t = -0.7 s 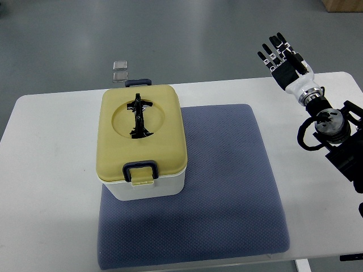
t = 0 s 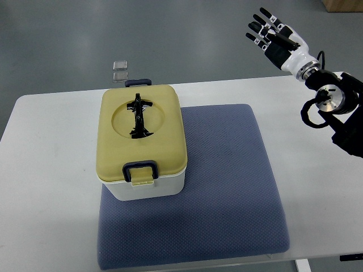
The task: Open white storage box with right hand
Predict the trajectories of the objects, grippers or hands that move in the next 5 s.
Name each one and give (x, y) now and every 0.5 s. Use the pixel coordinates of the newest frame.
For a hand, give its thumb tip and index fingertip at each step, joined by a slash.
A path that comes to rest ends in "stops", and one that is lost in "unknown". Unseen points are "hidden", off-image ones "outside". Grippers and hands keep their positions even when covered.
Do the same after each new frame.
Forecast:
yellow box lid with black handle: (142, 133) (142, 133) (142, 133) (142, 133) (142, 133) (142, 125) (152, 95) (217, 104) (255, 130) (239, 155) (233, 160)
white five-fingered robot hand: (285, 29)/(261, 9) (236, 69)/(195, 56) (190, 102)/(136, 93) (169, 107)/(116, 100) (153, 110)/(122, 108) (144, 100)/(127, 102) (166, 65)/(149, 66) (233, 78)/(218, 77) (269, 110)/(255, 108) (252, 137)/(237, 136) (248, 122)/(232, 108)

